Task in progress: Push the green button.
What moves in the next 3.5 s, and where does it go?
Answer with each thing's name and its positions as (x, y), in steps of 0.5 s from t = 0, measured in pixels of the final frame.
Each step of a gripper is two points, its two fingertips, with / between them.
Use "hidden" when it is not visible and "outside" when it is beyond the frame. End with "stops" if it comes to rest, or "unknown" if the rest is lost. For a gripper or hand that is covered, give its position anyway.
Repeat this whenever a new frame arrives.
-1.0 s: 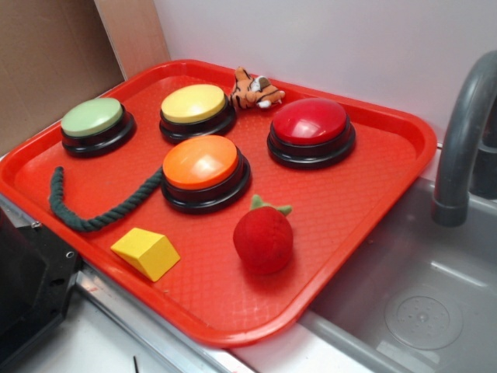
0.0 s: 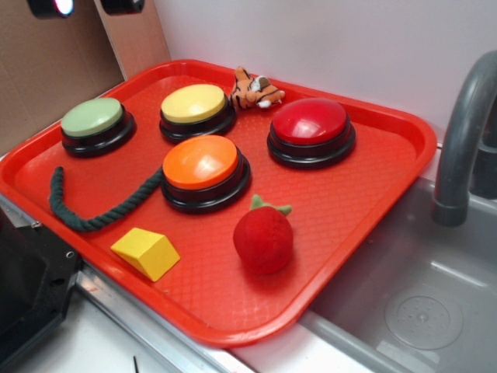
robot's right gripper: (61, 21)/(119, 17) (44, 73)/(102, 64) (57, 107)/(110, 101) (61, 113)/(114, 110) (55, 115)/(108, 114) (43, 93)/(99, 97) (44, 79)/(101, 83) (50, 66)/(107, 68)

